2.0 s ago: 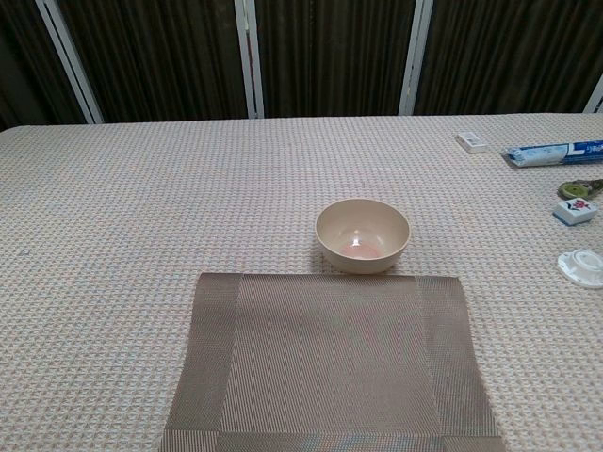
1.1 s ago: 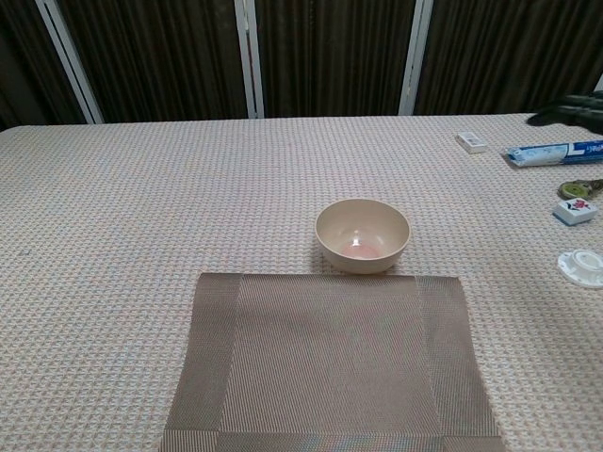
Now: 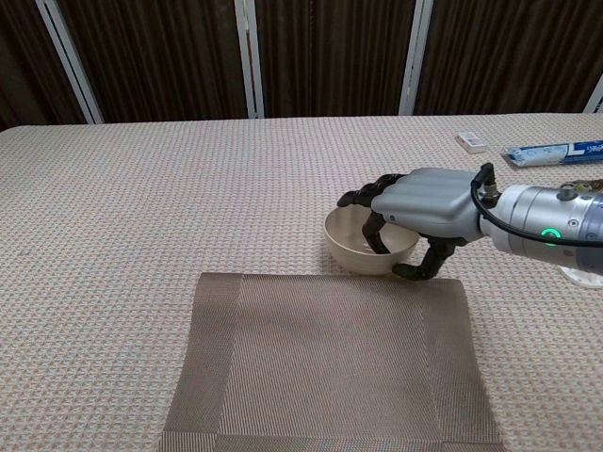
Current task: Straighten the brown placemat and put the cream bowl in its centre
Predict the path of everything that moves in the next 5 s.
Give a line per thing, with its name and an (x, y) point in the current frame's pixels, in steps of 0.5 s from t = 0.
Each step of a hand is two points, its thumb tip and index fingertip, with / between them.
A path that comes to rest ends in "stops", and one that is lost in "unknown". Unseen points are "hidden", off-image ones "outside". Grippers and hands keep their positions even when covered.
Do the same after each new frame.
cream bowl: (371, 237) (373, 205) (550, 121) (601, 186) (601, 210) (601, 224) stops
left robot hand: outside outside outside outside outside outside outside (38, 450)/(109, 391) (94, 450)/(151, 431) (136, 450)/(186, 439) (155, 450)/(195, 450)
right robot hand: (395, 269)/(385, 252) (404, 228)/(396, 212) (578, 148)/(574, 127) outside outside outside outside outside outside outside outside

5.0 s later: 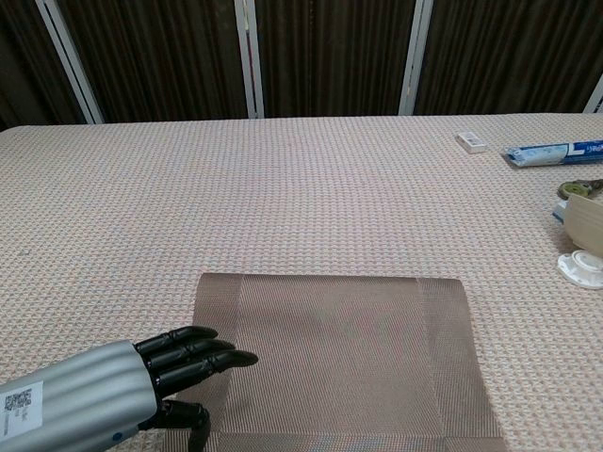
brown placemat: (332, 364) (334, 363) (335, 363) (336, 363) (336, 363) (336, 362) (339, 333) (331, 280) (276, 274) (281, 297) (281, 297)
left robot hand: (155, 450)/(195, 450) (165, 450)/(196, 450) (176, 450)/(204, 450) (190, 445)/(215, 432) (201, 433)/(214, 423) (207, 418)/(211, 414) (234, 292)/(236, 284) (222, 132)/(220, 121) (129, 123)/(122, 99) (71, 151)/(42, 72) outside

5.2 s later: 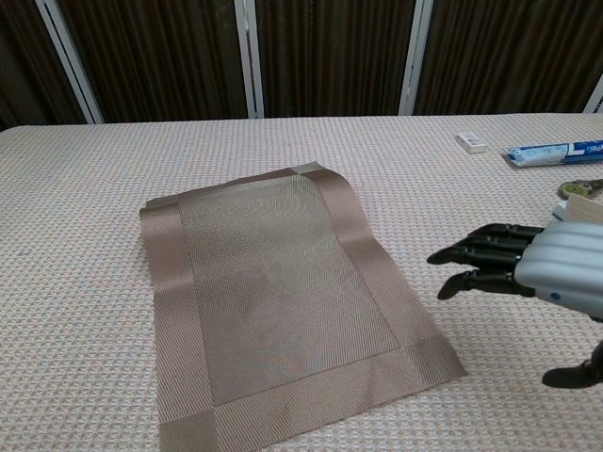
brown placemat: (281, 297) (281, 297) (281, 297) (281, 297) (281, 297) (284, 300) (316, 290) (355, 256) (356, 244) (363, 258) (363, 259)
right robot hand: (546, 379)/(441, 297) (487, 377)/(412, 328) (476, 385)/(404, 336) (455, 379)/(390, 332) (444, 366)/(400, 333) (451, 361)/(444, 352) (483, 289)/(475, 281) (505, 157)/(496, 151) (504, 109)/(458, 88) (524, 103)/(424, 55) outside

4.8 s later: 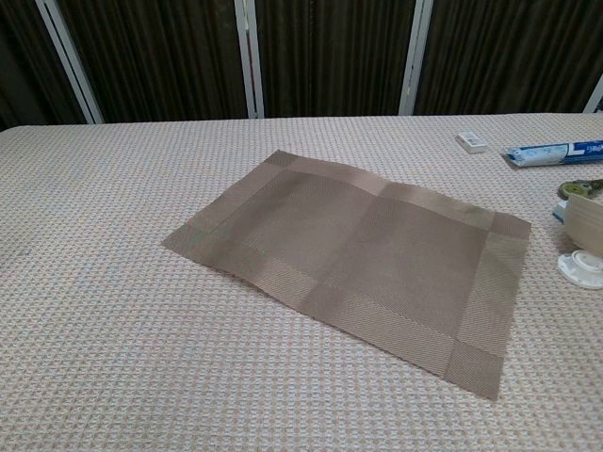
brown placemat: (363, 259) (363, 259) (363, 259) (363, 259) (367, 258) (367, 258) (369, 259) (368, 265) (348, 280) (321, 297) (307, 306)
left robot hand: outside (75, 240)/(120, 180) (150, 246)/(188, 199) (166, 250)/(200, 208) (177, 246)/(203, 221) (181, 241)/(200, 228) (184, 238)/(196, 233) (179, 245)/(187, 244) (151, 281)/(159, 282) (114, 327)/(122, 329) (92, 351)/(101, 354)

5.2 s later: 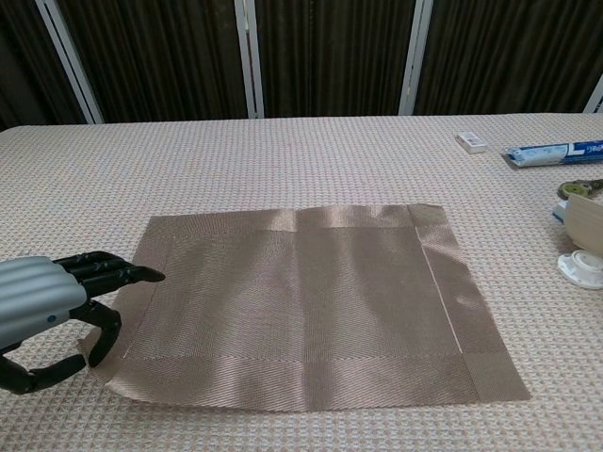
cream bowl: (601, 227) (601, 227) (601, 227) (601, 227) (601, 213) (576, 192) (455, 174) (347, 222) (330, 250) stops
left robot hand: (83, 361)/(92, 363) (30, 360)/(112, 258) outside outside outside outside outside outside outside outside outside
right robot hand: outside outside outside outside outside (584, 227)/(582, 189) (482, 211)/(474, 184) (382, 256)/(376, 242) (371, 279)/(366, 270) (414, 271)/(309, 186) outside

